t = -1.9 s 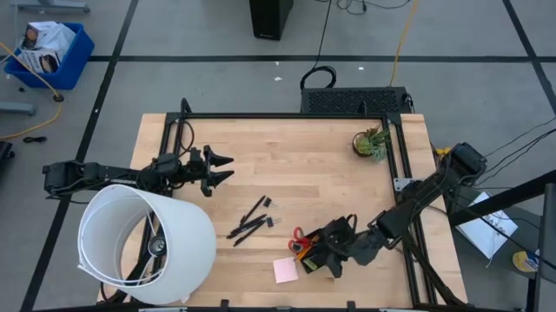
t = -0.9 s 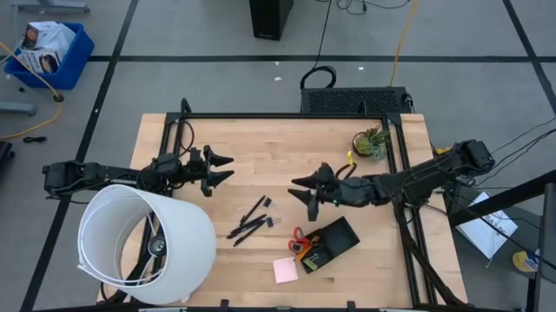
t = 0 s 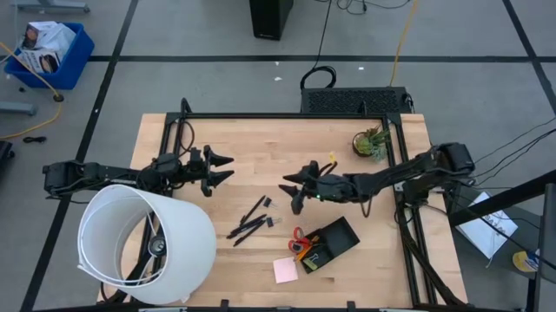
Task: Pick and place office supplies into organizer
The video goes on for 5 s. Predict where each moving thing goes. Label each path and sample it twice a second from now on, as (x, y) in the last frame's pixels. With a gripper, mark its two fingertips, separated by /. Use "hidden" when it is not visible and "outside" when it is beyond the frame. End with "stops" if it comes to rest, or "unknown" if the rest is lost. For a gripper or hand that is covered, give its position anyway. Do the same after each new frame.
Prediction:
robot's right gripper: (279, 184)/(283, 177) (272, 200)/(275, 192) (264, 204)/(269, 195) (265, 211)/(270, 200) (261, 211)/(266, 200) (257, 209)/(264, 200) (260, 212)/(265, 203) (261, 207)/(266, 199) (261, 207)/(265, 199) (261, 206)/(265, 198) (262, 202)/(266, 195)

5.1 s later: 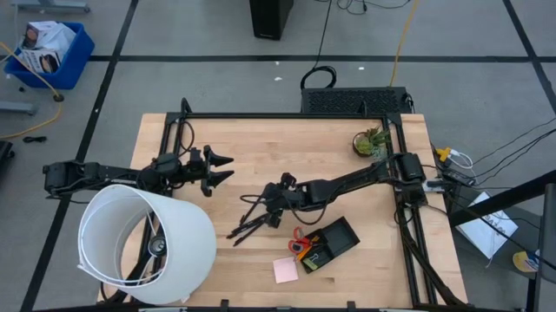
robot's right gripper: (263, 202)/(267, 194) (281, 207)/(285, 199) (306, 223)/(308, 214) (319, 250)/(320, 241) (322, 261)/(327, 256) (314, 256)/(320, 253) (312, 257)/(322, 254) (313, 256)/(321, 248) (309, 240)/(312, 226) (289, 221)/(290, 207) (284, 203)/(287, 191)

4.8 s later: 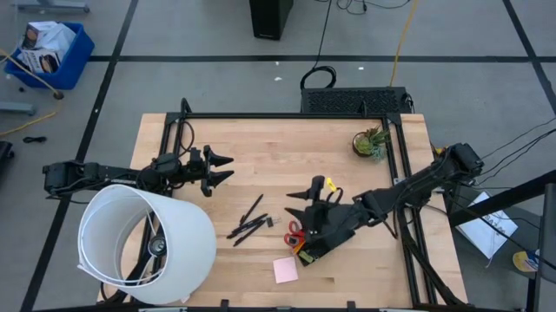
robot's right gripper: (286, 206)/(288, 194) (281, 200)/(285, 188) (276, 182)/(278, 170) (299, 178)/(299, 167) (327, 182)/(327, 171) (348, 180)/(347, 169) (354, 182)/(353, 170) (347, 187)/(346, 176) stops

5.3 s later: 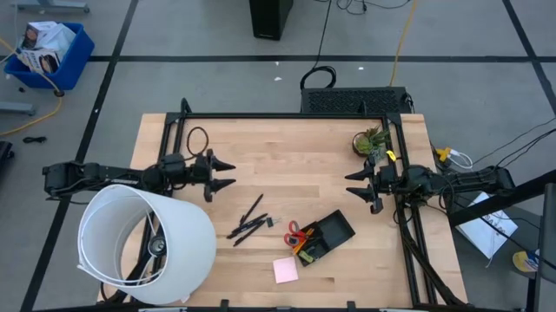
robot's left gripper: (236, 168)/(236, 180) (246, 164)/(245, 178) (269, 182)/(264, 196) (272, 187)/(269, 201) (260, 185)/(265, 196) (255, 186)/(263, 195) (255, 189)/(263, 198) (256, 191)/(265, 201) (255, 192)/(263, 202) (256, 194)/(262, 200) (258, 196)/(261, 199)

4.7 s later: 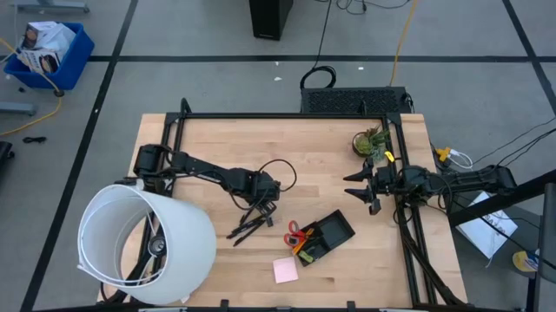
black pen: (252, 209) (249, 207) (253, 205) (257, 203) (261, 200) (284, 200) (301, 210) (308, 221) (311, 230) (309, 233) (309, 235)
robot's left gripper: (257, 194)/(262, 200) (259, 196)/(260, 198) (260, 196)/(261, 198) (265, 191)/(267, 193) (279, 188)/(281, 190) (301, 192)/(302, 194) (310, 203)/(310, 206) (318, 217)/(317, 220) (319, 228)/(318, 231) (319, 225)/(318, 228) (319, 230)/(316, 233)

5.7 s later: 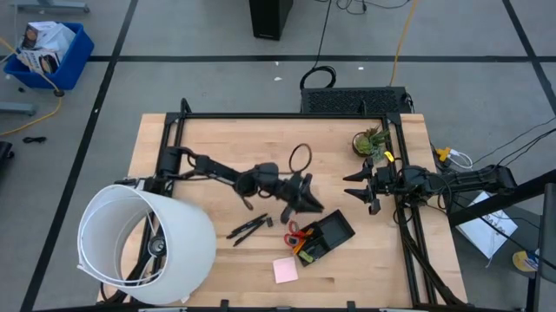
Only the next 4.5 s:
black pen: (249, 224) (249, 224) (249, 224) (249, 224) (249, 224) (250, 224) (251, 224) (258, 220) (268, 213) (279, 206)
robot's left gripper: (324, 210)/(322, 213) (305, 185)/(305, 188) (280, 194)/(281, 198) (274, 203)/(275, 217) (271, 210)/(272, 225) (270, 213)/(271, 227) (270, 212)/(271, 227) (270, 215)/(271, 222) (276, 210)/(277, 218) (288, 202)/(289, 211)

